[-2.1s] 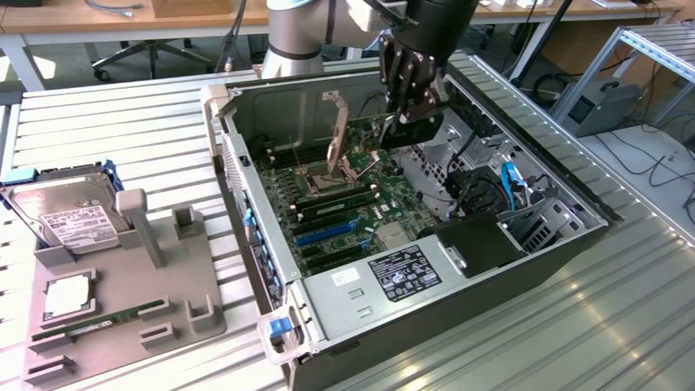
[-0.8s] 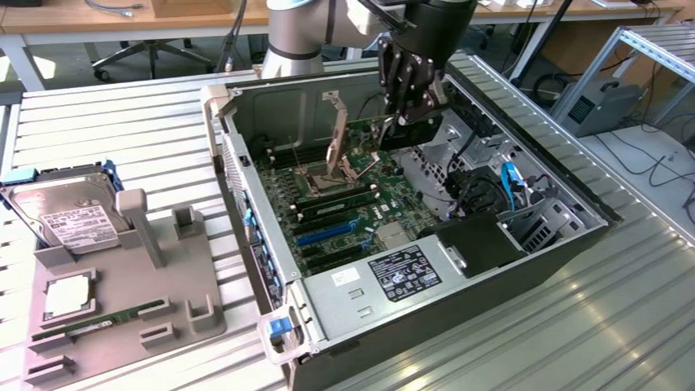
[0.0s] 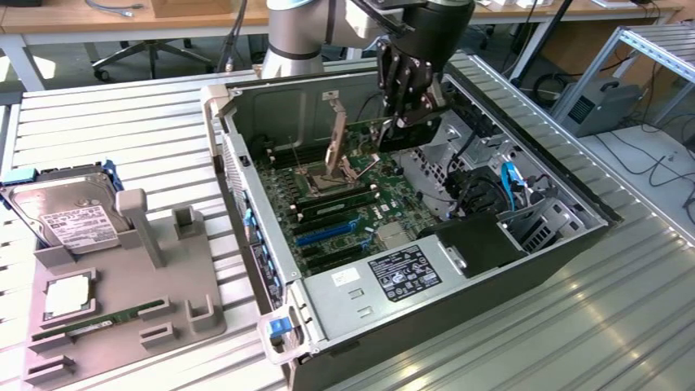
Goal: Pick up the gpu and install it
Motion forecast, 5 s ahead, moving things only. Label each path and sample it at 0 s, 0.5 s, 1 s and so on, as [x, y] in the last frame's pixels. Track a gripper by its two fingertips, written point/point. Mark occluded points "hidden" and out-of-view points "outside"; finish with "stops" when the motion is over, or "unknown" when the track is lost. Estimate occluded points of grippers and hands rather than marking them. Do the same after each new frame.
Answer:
graphics card with metal bracket: [382, 138] [381, 141] [380, 143] [379, 146] [378, 148] [377, 149] stops
gripper: [389, 125]/[395, 134] [387, 129]/[393, 137] [385, 133]/[391, 142] [385, 135]/[390, 143] [384, 135]/[390, 144] [384, 136]/[389, 145] [383, 138]/[389, 146] stops

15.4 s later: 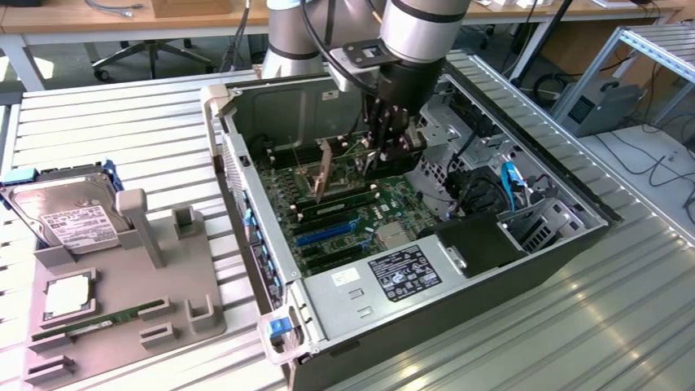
graphics card with metal bracket: [367, 168] [366, 169] [365, 170] [363, 171] [363, 173] [362, 176] [360, 177] [358, 179] stops
gripper: [374, 157]/[379, 165] [373, 157]/[378, 166] [372, 158]/[377, 167] [371, 160]/[377, 169] [372, 163]/[377, 172] [371, 165]/[376, 174] [368, 166]/[373, 175] [366, 168]/[371, 177] [366, 170]/[371, 179] stops

